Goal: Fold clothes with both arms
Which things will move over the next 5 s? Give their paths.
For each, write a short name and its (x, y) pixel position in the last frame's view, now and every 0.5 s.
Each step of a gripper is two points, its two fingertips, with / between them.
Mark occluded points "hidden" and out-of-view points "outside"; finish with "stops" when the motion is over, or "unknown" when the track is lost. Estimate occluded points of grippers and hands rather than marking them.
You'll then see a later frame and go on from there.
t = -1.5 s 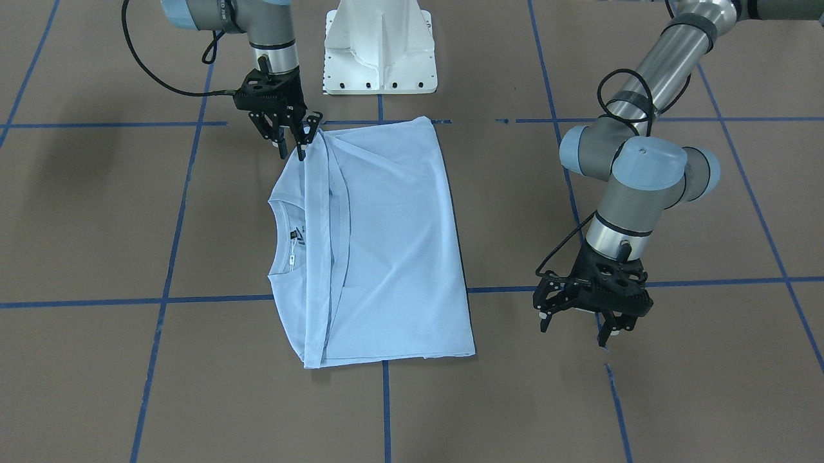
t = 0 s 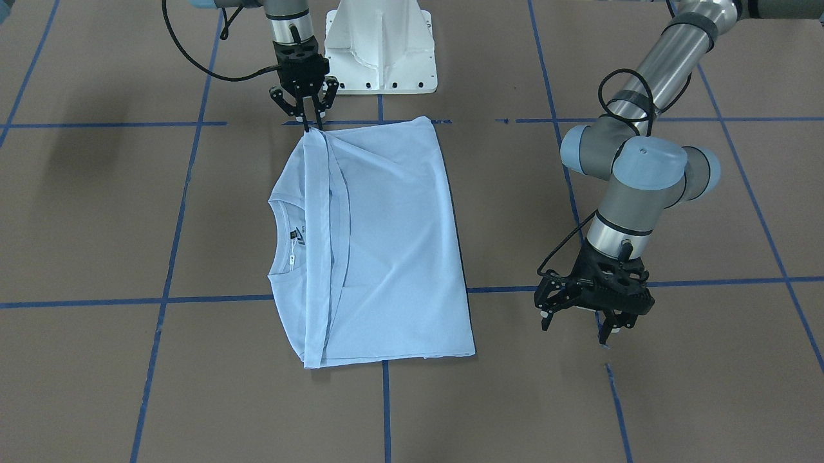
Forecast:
robot's right gripper: (320, 129)/(308, 131) (318, 129)/(318, 129) (318, 131)/(318, 131) (327, 128)/(319, 131) (328, 130)/(316, 135) (326, 133)/(314, 138) (324, 132)/(314, 137) (319, 135)/(319, 135) (309, 139)/(309, 139) (288, 133)/(288, 133) (297, 119)/(297, 119)

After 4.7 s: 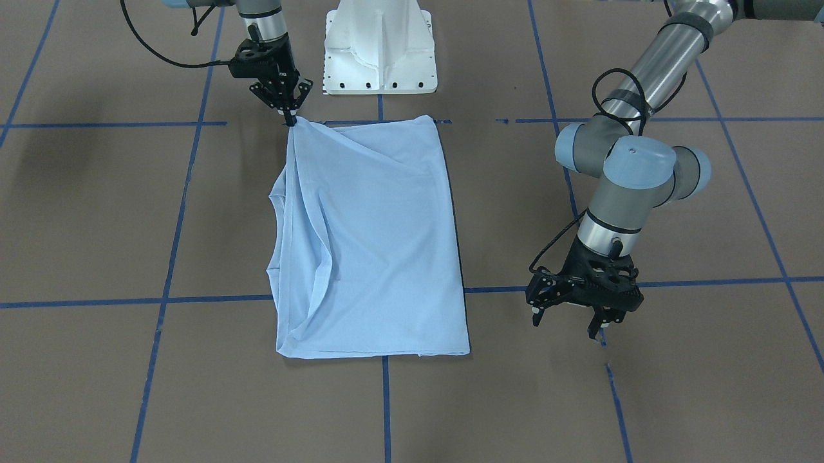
robot's left gripper: (587, 336)/(537, 324) (587, 335)/(536, 324) (570, 316)/(521, 305) (519, 219)/(478, 206) (476, 143)/(439, 137) (448, 120)/(427, 120) (437, 118)/(416, 117) (439, 123)/(418, 123) (442, 126)/(420, 126) (440, 128)/(418, 128) (433, 128)/(418, 128)
robot's right gripper: (292, 126)/(292, 126) (300, 119)/(296, 119) (314, 117)/(287, 122) (298, 125)/(265, 131) (284, 144)/(252, 146) (280, 153)/(248, 151) stops

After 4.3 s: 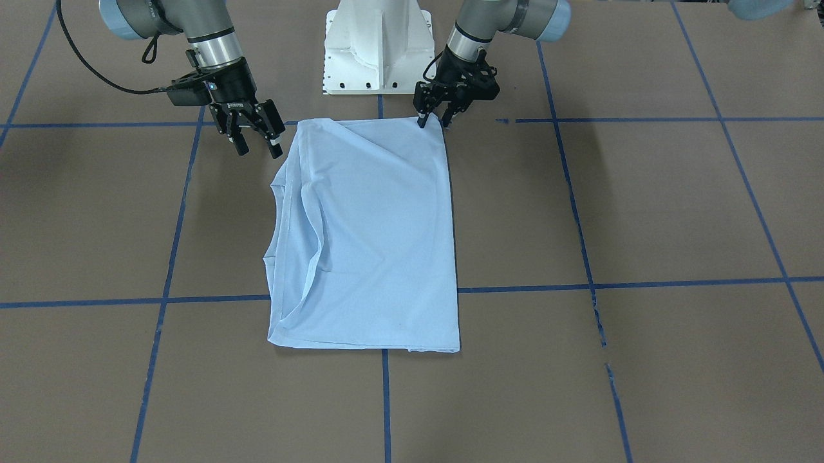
light blue T-shirt: (367, 238) (367, 238) (367, 238) (367, 238) (367, 238) (367, 238) (367, 238) (367, 238) (370, 218) (374, 193) (377, 171)
robot's left gripper: (442, 127)/(420, 127) (437, 128)/(416, 128) (425, 129)/(424, 129) (423, 127)/(423, 127) (423, 127)/(422, 127) (423, 127)/(422, 127) (423, 127)/(422, 127) (423, 127)/(422, 127) (423, 127)/(422, 127) (421, 100)/(420, 100) (435, 41)/(434, 40)
robot's right gripper: (277, 158)/(246, 155) (277, 158)/(246, 155) (280, 158)/(249, 155) (315, 150)/(285, 140) (326, 142)/(296, 129) (327, 141)/(297, 128) (328, 142)/(298, 129) (326, 147)/(304, 137) (319, 145)/(317, 144) (324, 135)/(322, 134) (315, 75)/(314, 75)

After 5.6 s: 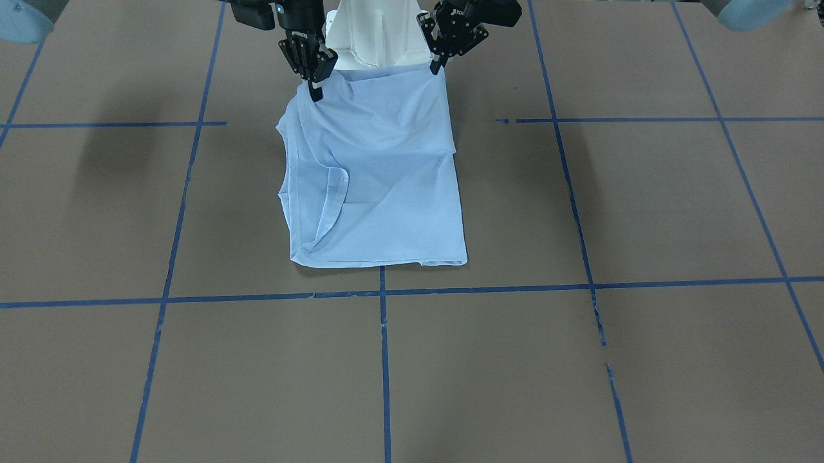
light blue T-shirt: (373, 170) (374, 199) (374, 212) (372, 216) stops
robot's left gripper: (435, 76)/(434, 76) (443, 133)/(442, 133) (446, 194)/(445, 194) (451, 218)/(450, 218) (452, 220)/(451, 220) (451, 220)/(447, 220) (476, 219)/(441, 217) (486, 219)/(440, 214) stops
robot's right gripper: (317, 101)/(315, 100) (322, 161)/(321, 160) (328, 211)/(327, 210) (334, 235)/(333, 234) (327, 244)/(325, 243) (324, 250)/(319, 246) (349, 239)/(316, 226) (371, 206)/(328, 202) (370, 205)/(326, 206) (360, 220)/(316, 220) (347, 253)/(301, 251)

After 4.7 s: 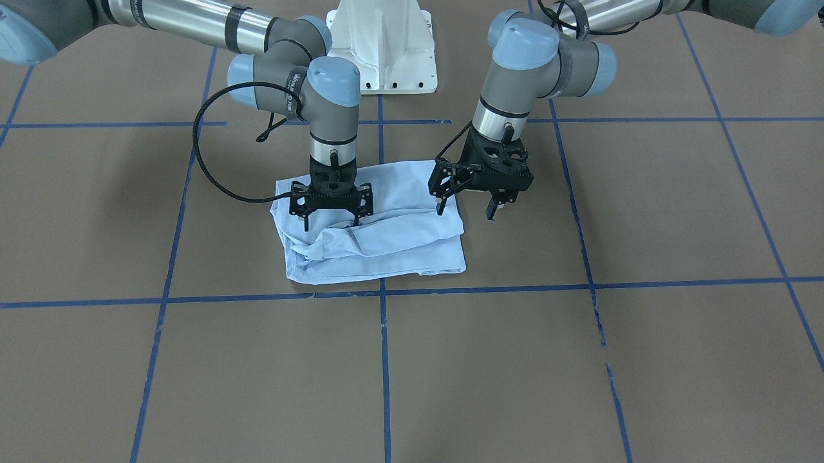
robot's left gripper: (486, 218)/(440, 213) (486, 217)/(440, 213) (484, 219)/(439, 216) (466, 208)/(424, 206) (466, 209)/(424, 207) (471, 222)/(429, 222) (493, 269)/(448, 273) (524, 307)/(475, 307) (519, 305)/(470, 300) stops
robot's right gripper: (354, 228)/(310, 228) (342, 276)/(294, 273) (318, 328)/(262, 323) (316, 331)/(259, 327) (315, 331)/(259, 328) (315, 331)/(259, 328) (316, 330)/(260, 328) (334, 314)/(278, 313) (370, 251)/(320, 256) (382, 222)/(337, 227) (375, 220)/(331, 224)

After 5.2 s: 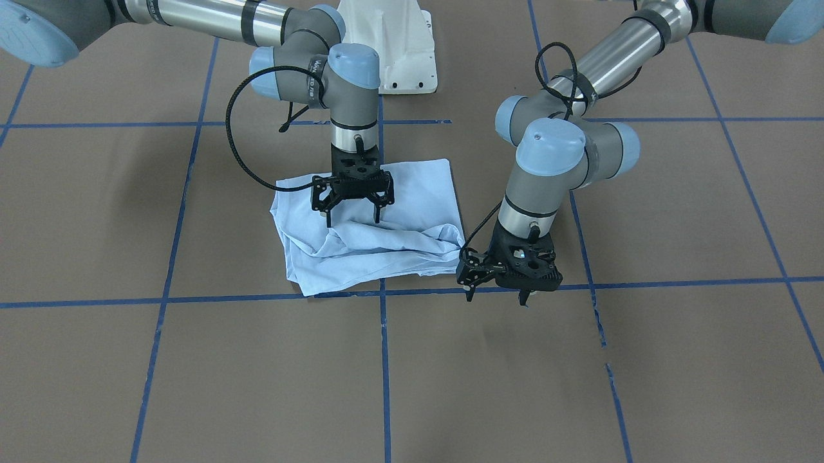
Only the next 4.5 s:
robot's left gripper: (519, 303)/(470, 299) (519, 303)/(470, 299) (518, 303)/(470, 298) (512, 285)/(465, 278) (477, 233)/(434, 224) (476, 229)/(434, 222) (496, 259)/(453, 256) (517, 292)/(470, 292) (522, 270)/(472, 265) (624, 220)/(565, 207)
robot's right gripper: (375, 221)/(331, 225) (363, 246)/(317, 248) (343, 315)/(294, 314) (328, 350)/(274, 349) (328, 350)/(273, 350) (328, 350)/(274, 350) (328, 350)/(273, 349) (327, 348)/(273, 348) (282, 329)/(227, 330) (66, 284)/outside

